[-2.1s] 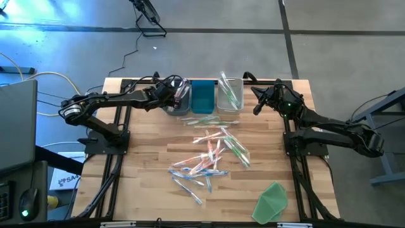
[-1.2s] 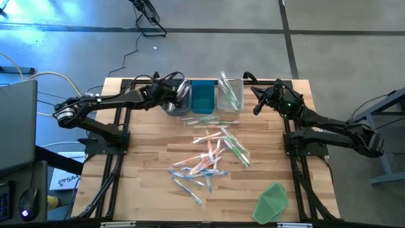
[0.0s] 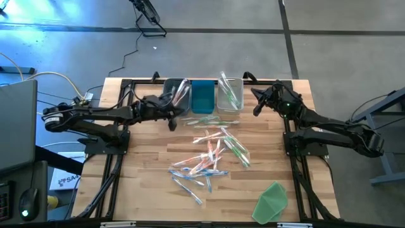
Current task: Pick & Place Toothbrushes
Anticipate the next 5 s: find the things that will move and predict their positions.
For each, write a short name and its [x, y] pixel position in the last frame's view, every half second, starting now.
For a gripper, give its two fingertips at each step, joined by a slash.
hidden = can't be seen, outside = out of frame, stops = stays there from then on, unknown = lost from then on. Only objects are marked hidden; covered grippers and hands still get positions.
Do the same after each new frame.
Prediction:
robot's left gripper: [185, 111]/[185, 111] [182, 113]/[182, 113] [176, 115]/[176, 115] [169, 110]/[169, 110] [167, 109]/[167, 109] [167, 109]/[167, 109] [167, 109]/[167, 109] [167, 109]/[167, 109] [171, 116]/[171, 116] [179, 122]/[179, 122] [179, 128]/[180, 128]
robot's right gripper: [251, 90]/[251, 90] [249, 93]/[249, 93] [247, 96]/[247, 96] [246, 96]/[246, 96] [244, 97]/[244, 97] [240, 107]/[240, 107] [241, 107]/[241, 107] [240, 105]/[240, 105] [243, 99]/[243, 99] [248, 96]/[248, 96] [251, 94]/[251, 94]

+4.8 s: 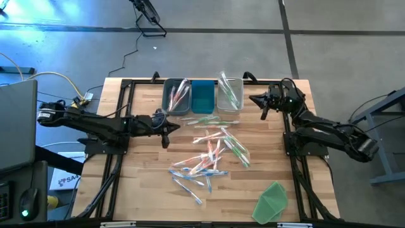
robot's left gripper: [180, 127]/[180, 127] [181, 130]/[181, 130] [188, 133]/[188, 133] [184, 140]/[184, 140] [188, 140]/[188, 141] [193, 146]/[194, 152] [192, 146]/[195, 152] [192, 147]/[194, 153] [194, 152]/[196, 158] [193, 155]/[195, 161] [192, 158]/[195, 163]
robot's right gripper: [249, 96]/[249, 96] [252, 93]/[252, 93] [252, 93]/[252, 93] [253, 92]/[253, 92] [255, 88]/[255, 88] stops

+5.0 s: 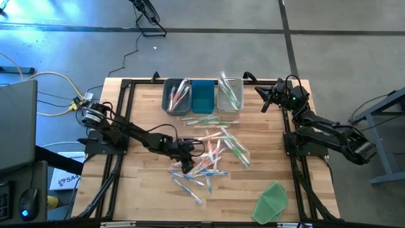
wrapped orange toothbrush: [190, 160] [190, 160] [190, 160] [190, 160] [190, 161] [189, 160] [189, 156] [188, 153] [187, 146] [187, 136] [187, 123]
robot's left gripper: [192, 158]/[195, 163] [192, 158]/[195, 163] [192, 158]/[195, 163] [193, 160]/[194, 162] [193, 161]/[193, 162] [194, 161]/[195, 162] [191, 157]/[191, 158] [189, 154]/[190, 155] [189, 146]/[189, 147] [190, 137]/[190, 138] [189, 126]/[190, 127]

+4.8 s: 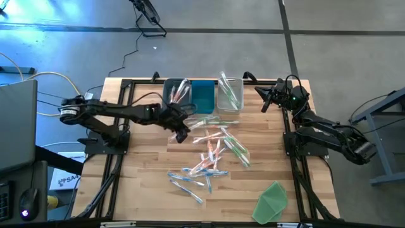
wrapped orange toothbrush: [187, 130] [188, 114] [189, 98] [190, 89] [191, 88] [190, 88] [188, 87] [190, 90] [193, 93] [197, 94] [199, 94]
robot's left gripper: [189, 130]/[190, 131] [192, 118]/[192, 118] [195, 95]/[195, 95] [194, 88]/[194, 89] [194, 89]/[194, 89] [192, 88]/[193, 88] [191, 87]/[191, 87] [190, 87]/[191, 87] [195, 91]/[195, 91] [199, 94]/[199, 94] [201, 94]/[201, 95]
robot's right gripper: [255, 87]/[255, 87] [255, 87]/[255, 87] [255, 87]/[255, 87] [255, 87]/[255, 87] [255, 87]/[255, 87] [249, 92]/[249, 92] [231, 94]/[231, 94] [223, 89]/[223, 89] [219, 96]/[221, 90] [217, 103]/[218, 97] [216, 102]/[218, 97]

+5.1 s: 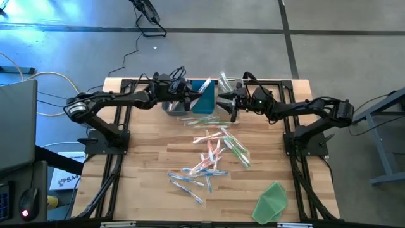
wrapped orange toothbrush: [199, 94] [201, 94] [204, 94] [206, 94] [208, 96] [209, 98] [201, 96] [191, 94] [180, 92] stops
robot's left gripper: [202, 94]/[202, 95] [204, 93]/[204, 93] [206, 93]/[206, 93] [210, 94]/[210, 94] [212, 97]/[212, 98] [211, 99]/[211, 100] [198, 87]/[198, 88] [184, 87]/[185, 88] [180, 91]/[180, 91] stops
robot's right gripper: [216, 102]/[218, 96] [216, 103]/[218, 95] [216, 103]/[218, 95] [216, 104]/[218, 96] [216, 106]/[217, 97] [207, 104]/[209, 95] [217, 99]/[219, 90] [221, 98]/[224, 89] stops

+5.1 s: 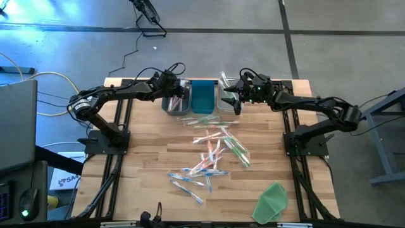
robot's left gripper: [178, 88]/[184, 90] [180, 82]/[184, 84] [181, 85]/[185, 87] [187, 87]/[191, 90] [189, 89]/[190, 90] [190, 92]/[191, 92] [190, 96]/[191, 97] [183, 99]/[184, 100] [185, 107]/[185, 108] stops
robot's right gripper: [221, 98]/[224, 90] [222, 99]/[224, 91] [222, 98]/[224, 90] [223, 95]/[227, 87] [223, 103]/[224, 94] [222, 102]/[223, 95] [226, 96]/[226, 96] [242, 94]/[242, 94] [244, 97]/[244, 97] stops

